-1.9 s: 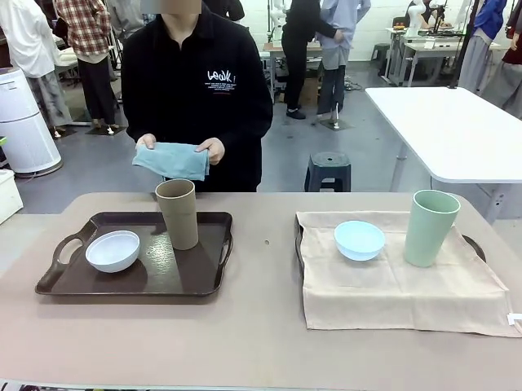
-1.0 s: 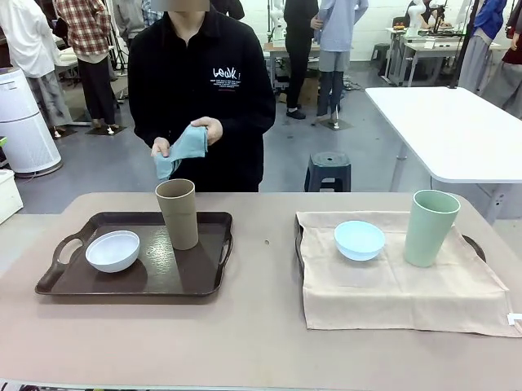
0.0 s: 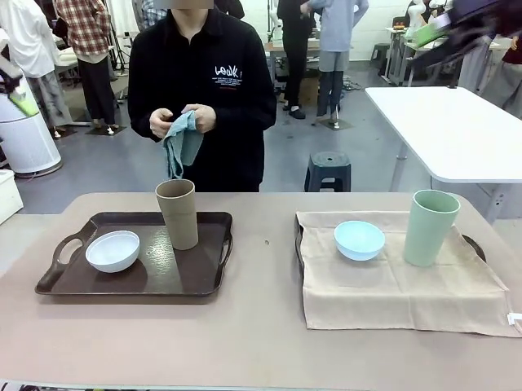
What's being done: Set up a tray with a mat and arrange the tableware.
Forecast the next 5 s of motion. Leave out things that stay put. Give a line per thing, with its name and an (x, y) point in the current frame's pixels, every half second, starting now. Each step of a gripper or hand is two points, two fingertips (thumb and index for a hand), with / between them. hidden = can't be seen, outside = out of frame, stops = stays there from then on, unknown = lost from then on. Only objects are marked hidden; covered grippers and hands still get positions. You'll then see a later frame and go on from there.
teal cloth mat: (182, 142) (188, 154) (186, 153) (190, 152) (191, 153) (188, 154) (185, 153) (180, 150) (169, 140) (167, 135) (180, 138)
hand on the left: (172, 114)/(172, 125) (175, 116)/(172, 128) (175, 116)/(169, 125) (177, 114)/(170, 122) (179, 114)/(173, 122) (178, 117)/(171, 125) (156, 120)/(148, 125) (139, 109)/(130, 111) (139, 84)/(128, 87) (148, 74)/(138, 78) (171, 88)/(164, 92)
hand on the right: (183, 111)/(191, 116) (184, 119)/(175, 128) (183, 118)/(174, 125) (186, 115)/(178, 124) (189, 115)/(183, 123) (196, 117)/(194, 125) (222, 123)/(220, 130) (232, 131)/(229, 138) (219, 147)/(215, 155) (205, 143)/(201, 151) (191, 108)/(187, 117)
robot's left gripper: (32, 117)/(0, 144) (28, 126)/outside (66, 118)/(23, 130) (104, 139)/(60, 136) (103, 147)/(60, 144) (101, 218)/(64, 216) (102, 223)/(65, 222) (102, 233)/(66, 230) (98, 254)/(63, 250) (99, 256)/(64, 252) (108, 252)/(81, 251)
robot's right gripper: (407, 71)/(408, 46) (381, 83)/(380, 63) (321, 96)/(323, 99) (244, 133)/(244, 143) (245, 127)/(247, 138) (210, 171)/(218, 185) (208, 174)/(215, 187) (208, 192)/(215, 207) (191, 199)/(197, 214) (175, 210)/(180, 225) (172, 216)/(175, 226)

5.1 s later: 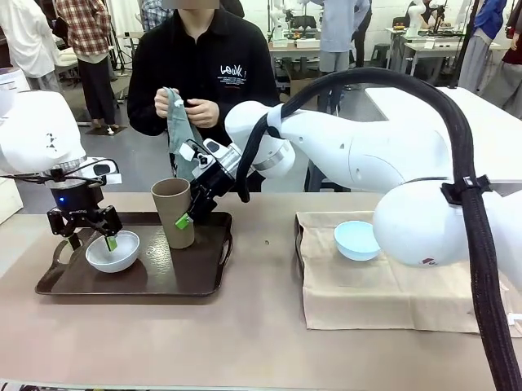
white bowl: (113, 251) (113, 251) (116, 252) (110, 239) (90, 196) (80, 175) (82, 179) (84, 183) stops
tall brown cup: (175, 213) (175, 213) (175, 213) (168, 193) (164, 156) (164, 140) stops
teal cloth mat: (183, 138) (184, 145) (188, 149) (188, 149) (189, 154) (180, 173) (163, 199) (146, 225) (142, 241) (140, 255) (140, 265)
hand on the left: (175, 91)/(170, 95) (185, 103)/(184, 109) (189, 109)/(185, 116) (185, 109)/(184, 119) (154, 104)/(154, 114) (110, 130)/(110, 139) (69, 179)/(68, 187) (27, 227)/(27, 234) (44, 229)/(41, 234) (76, 218)/(68, 222) (111, 206)/(100, 209)
hand on the right: (188, 101)/(184, 110) (189, 102)/(189, 115) (193, 108)/(192, 116) (195, 109)/(194, 118) (221, 110)/(219, 119) (235, 137)/(231, 145) (230, 181)/(227, 190) (226, 224)/(222, 234) (229, 225)/(227, 234) (233, 215)/(233, 222) (236, 204)/(238, 210)
robot's left gripper: (107, 253)/(84, 252) (106, 254)/(87, 254) (98, 255)/(96, 255) (94, 252)/(92, 252) (66, 196)/(64, 196) (60, 189)/(57, 189) stops
robot's right gripper: (173, 216)/(176, 225) (172, 216)/(176, 226) (173, 219)/(175, 224) (171, 206)/(177, 219) (155, 145)/(162, 161) (167, 147)/(175, 165) (163, 144)/(171, 162) stops

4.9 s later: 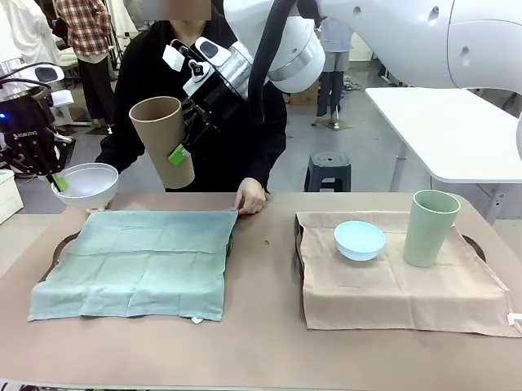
white bowl: (85, 185) (85, 185) (85, 185) (87, 192) (94, 210) (100, 225) (102, 227) (117, 241) (120, 247) stops
tall brown cup: (164, 141) (164, 141) (164, 141) (165, 148) (167, 165) (168, 180) (166, 187) (169, 218) (173, 224) (175, 226) (179, 226)
hand on the left: (101, 209)/(90, 212) (148, 193)/(140, 197) (195, 177)/(190, 182) (220, 168)/(218, 174) (215, 169)/(212, 176) (211, 170)/(208, 177) (212, 170)/(210, 178) outside outside outside (204, 182)/(200, 191)
hand on the right: (237, 207)/(239, 213) (232, 191)/(233, 198) (227, 175)/(228, 182) (223, 166)/(223, 175) (219, 167)/(218, 179) (216, 168)/(215, 182) (217, 171)/(215, 177) outside outside outside (254, 187)/(260, 191)
robot's left gripper: (61, 190)/(59, 191) (61, 190)/(59, 191) (61, 190)/(59, 191) (61, 190)/(59, 191) (62, 192)/(60, 192) (79, 234)/(77, 234) (80, 234)/(78, 234) (95, 247)/(93, 247) (101, 251)/(95, 252) (112, 241)/(76, 249) (103, 238)/(66, 246)
robot's right gripper: (163, 144)/(171, 162) (163, 144)/(171, 162) (163, 144)/(171, 162) (163, 144)/(171, 162) (164, 146)/(171, 163) (163, 187)/(173, 207) (164, 190)/(173, 210) (165, 217)/(175, 236) (169, 223)/(179, 243) (177, 223)/(185, 242) (194, 210)/(197, 224)

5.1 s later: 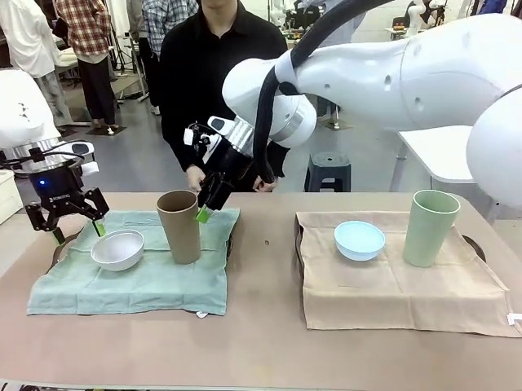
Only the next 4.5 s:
hand on the left: (204, 182)/(200, 191) (199, 189)/(194, 194) stops
hand on the right: (254, 187)/(260, 191) (266, 190)/(271, 192) stops
robot's left gripper: (101, 236)/(63, 244) (91, 224)/(52, 232) (86, 183)/(44, 189) (86, 173)/(42, 179) (86, 176)/(43, 182) (100, 168)/(51, 175) (110, 154)/(65, 166) (37, 85)/(26, 130) (19, 77)/(18, 129) (4, 74)/(10, 128)
robot's right gripper: (197, 207)/(199, 221) (234, 181)/(223, 193) (277, 161)/(244, 165) (273, 162)/(241, 165) (273, 162)/(241, 165) (354, 145)/(315, 155) (365, 140)/(326, 143) (446, 147)/(426, 115) (454, 130)/(453, 85) (463, 125)/(471, 76)

